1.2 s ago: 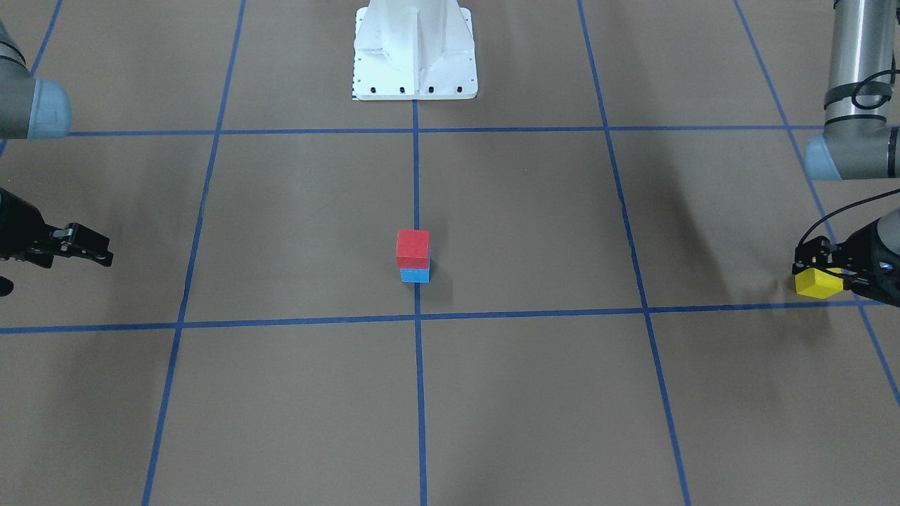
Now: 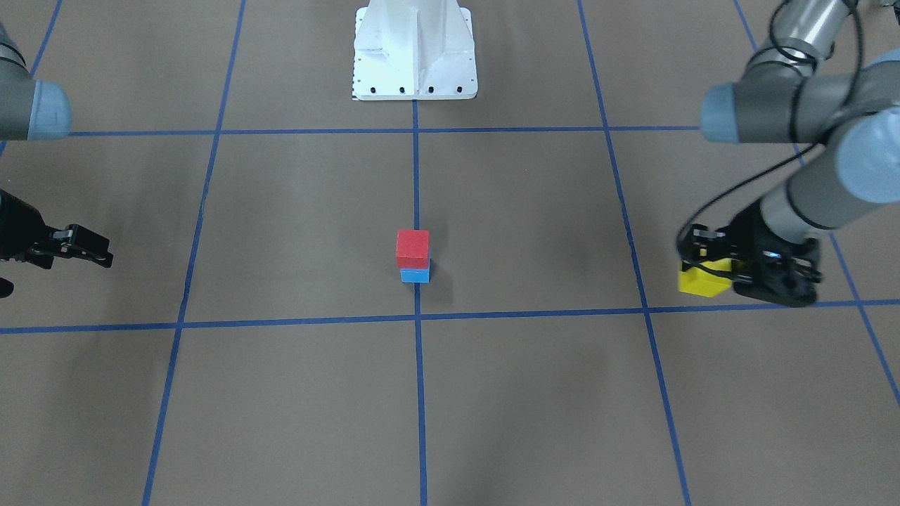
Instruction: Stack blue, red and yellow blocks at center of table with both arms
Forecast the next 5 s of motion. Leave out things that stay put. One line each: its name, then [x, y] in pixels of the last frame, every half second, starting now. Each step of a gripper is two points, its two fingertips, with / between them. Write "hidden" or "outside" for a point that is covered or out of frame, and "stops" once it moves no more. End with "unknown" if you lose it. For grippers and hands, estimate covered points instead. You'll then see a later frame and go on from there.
yellow block: [705, 278] hidden hidden [411, 235] stops
robot's left gripper: [712, 274]/[680, 267] [514, 245]/[482, 243] [432, 238]/[400, 238] [425, 236]/[394, 236] [430, 241]/[398, 240] [429, 241]/[397, 241] [429, 241]/[397, 241] [429, 242]/[396, 241] [440, 237]/[384, 235] [569, 198]/[511, 190] [817, 178]/[754, 165]
robot's right gripper: [109, 261]/[53, 263] [108, 261]/[52, 263] [107, 260]/[51, 263] [106, 260]/[50, 262] [105, 260]/[49, 262] [105, 260]/[49, 262] [104, 261]/[49, 262] [105, 261]/[49, 263] [104, 261]/[49, 263] [99, 262]/[43, 263] [48, 260]/outside

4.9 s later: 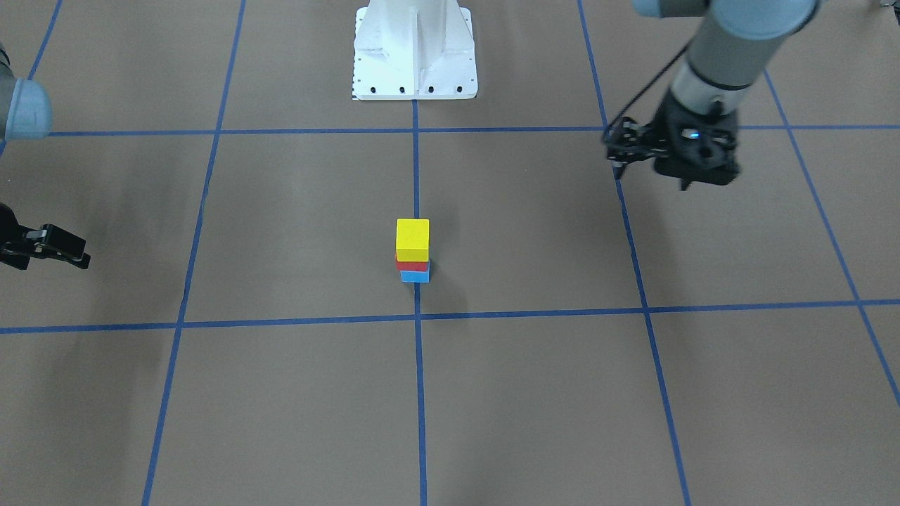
robot's left gripper: [747, 183]/[686, 171] outside/[855, 159] outside outside outside outside outside outside outside/[899, 188] outside outside
robot's right gripper: [70, 262]/[14, 264] outside outside outside outside outside outside stops

